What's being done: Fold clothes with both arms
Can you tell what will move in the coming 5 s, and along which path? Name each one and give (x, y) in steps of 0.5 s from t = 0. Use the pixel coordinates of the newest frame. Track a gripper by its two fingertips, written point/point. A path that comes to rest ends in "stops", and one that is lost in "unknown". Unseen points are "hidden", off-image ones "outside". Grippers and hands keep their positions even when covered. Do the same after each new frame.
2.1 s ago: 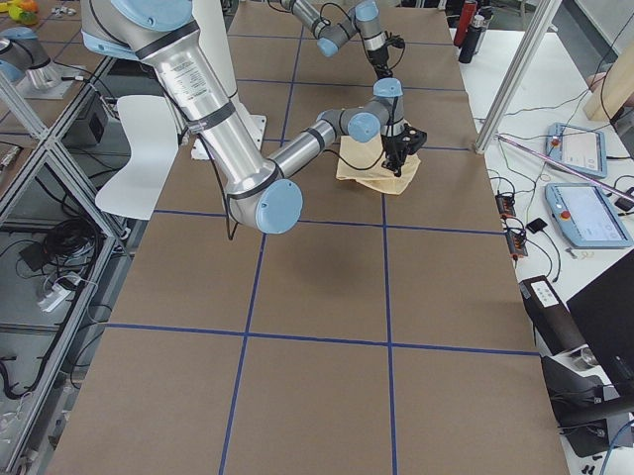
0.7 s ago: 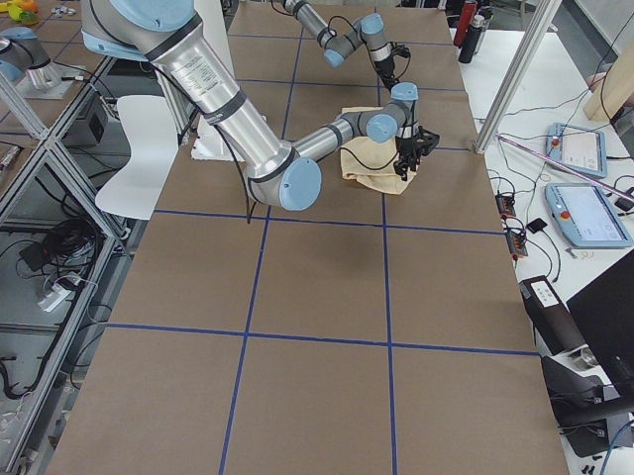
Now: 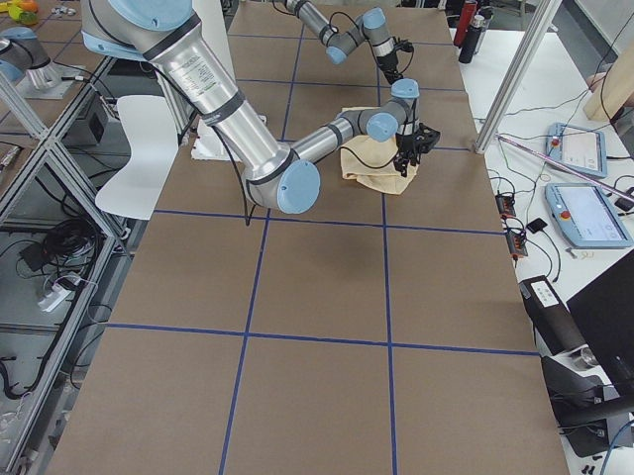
robot's right gripper: (413, 166)/(404, 176) (417, 165)/(408, 176) (421, 164)/(413, 175) (416, 166)/(409, 177) (417, 168)/(410, 177) (414, 170)/(409, 179) (412, 175)/(411, 175) (416, 167)/(415, 167) (415, 172)/(415, 172) (411, 182)/(411, 182) (415, 176)/(412, 182)

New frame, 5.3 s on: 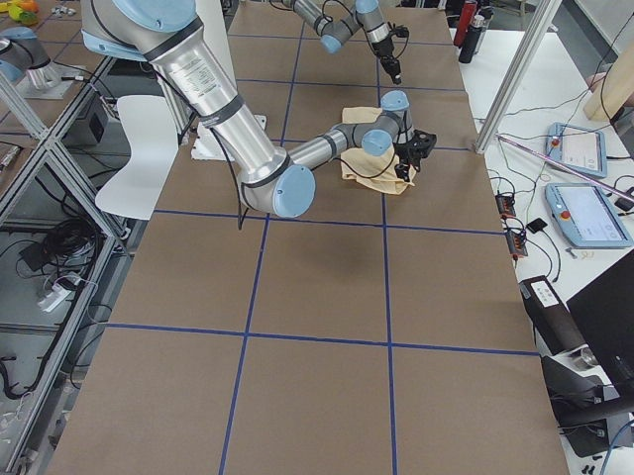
pale yellow shirt: (379, 149) (379, 149) (379, 149) (380, 149) (380, 148) (380, 148) (365, 151) (348, 155) (332, 157) (319, 159) (319, 159)
robot's left gripper: (396, 83)/(399, 84) (396, 83)/(399, 84) (396, 82)/(399, 83) (398, 80)/(400, 81) (398, 79)/(401, 80) (398, 79)/(400, 80) (397, 79)/(400, 80) (397, 80)/(400, 81) (393, 80)/(396, 81) (371, 85)/(374, 86) (336, 101)/(340, 103)
robot's right gripper: (416, 169)/(408, 182) (390, 164)/(379, 179) (365, 161)/(353, 175) (357, 166)/(346, 178) (354, 170)/(347, 177) (347, 173)/(347, 174) (332, 161)/(332, 162) (299, 154)/(299, 154) (265, 150)/(263, 151) (275, 140)/(262, 151) (326, 136)/(308, 151)

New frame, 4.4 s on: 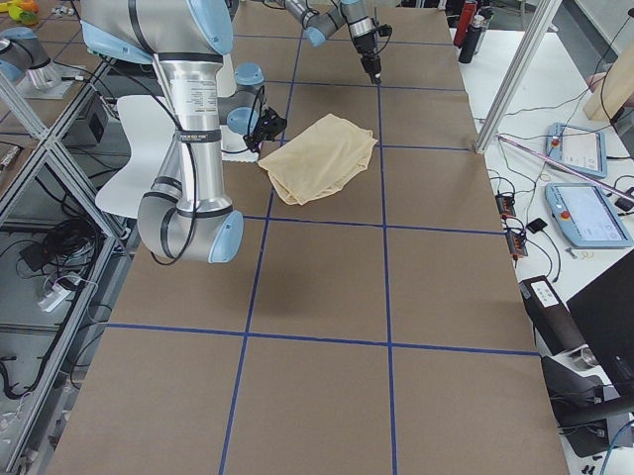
pale yellow shirt: (319, 159) (319, 159) (319, 159) (319, 159) (319, 159) (330, 153) (346, 144) (355, 140) stops
robot's left gripper: (377, 83)/(381, 84) (340, 98)/(344, 100) (327, 110)/(331, 113) (326, 116)/(329, 119) (327, 118)/(329, 120) (340, 113)/(340, 113) (375, 109)/(375, 110) (405, 110)/(406, 111) (404, 99)/(407, 103) (396, 88)/(399, 91) (396, 86)/(398, 88)
robot's right gripper: (270, 143)/(258, 152) (317, 136)/(298, 151) (360, 139)/(342, 155) (363, 143)/(346, 158) (363, 147)/(346, 162) (363, 148)/(346, 163) (362, 148)/(345, 163) (361, 145)/(344, 160) (348, 135)/(331, 150) (321, 137)/(304, 150) (314, 146)/(299, 156)

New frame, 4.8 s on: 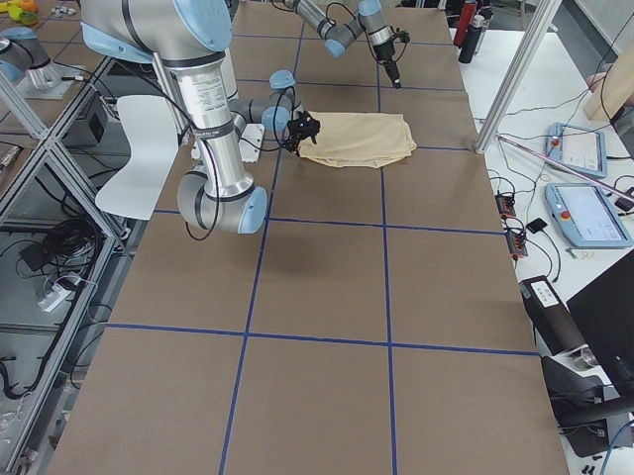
robot's left gripper: (396, 86)/(399, 89) (396, 85)/(398, 87) (395, 84)/(398, 86) (394, 84)/(397, 86) (382, 80)/(386, 80) (344, 89)/(351, 88) (313, 108)/(321, 107) (299, 115)/(305, 116) (299, 116)/(305, 117) (301, 117)/(306, 118) (305, 118)/(306, 118)

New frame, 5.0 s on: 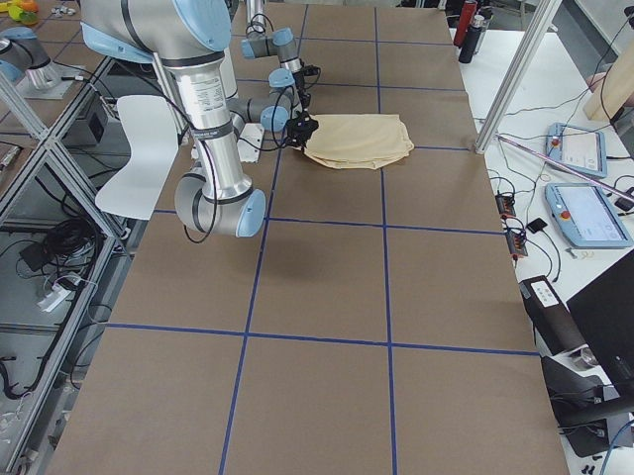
pale yellow shirt: (356, 141) (359, 141) (363, 141) (368, 140) (373, 140) (379, 139) (383, 138) (386, 138) stops
robot's left gripper: (305, 118)/(306, 118) (309, 115)/(309, 115) (318, 107)/(319, 107) (336, 100)/(336, 100) (356, 95)/(356, 95) (379, 96)/(380, 96) (392, 99)/(393, 99) (400, 104)/(400, 104) (406, 104)/(406, 104) (416, 99)/(422, 100) (417, 93)/(422, 93)
robot's right gripper: (305, 150)/(304, 150) (305, 146)/(304, 146) (313, 143)/(312, 143) (337, 140)/(336, 140) (359, 139)/(358, 139) (374, 137)/(373, 138) (393, 139)/(392, 139) (401, 137)/(400, 137) (407, 144)/(406, 144) (430, 139)/(414, 145) (432, 132)/(412, 143)

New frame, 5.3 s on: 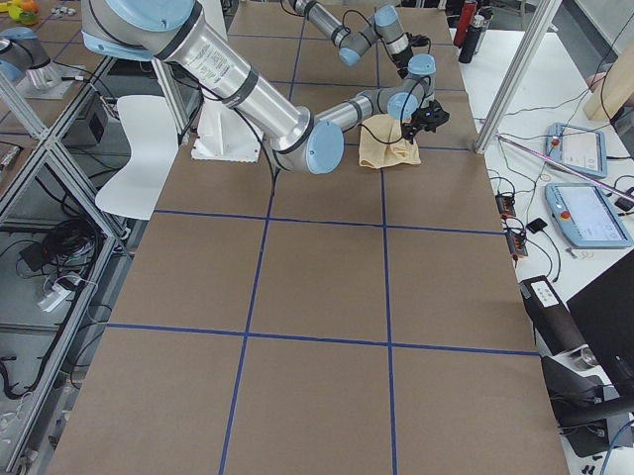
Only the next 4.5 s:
robot's left gripper: (408, 82)/(412, 84) (398, 53)/(399, 55) (388, 25)/(386, 29) (378, 3)/(375, 8) outside outside stops
robot's right gripper: (429, 136)/(411, 149) (434, 172)/(422, 191) (433, 229)/(428, 255) (395, 264)/(397, 294) (378, 254)/(380, 284) (378, 254)/(380, 284) (376, 256)/(377, 285) (376, 253)/(378, 282) (371, 243)/(374, 272) (371, 238)/(374, 268)

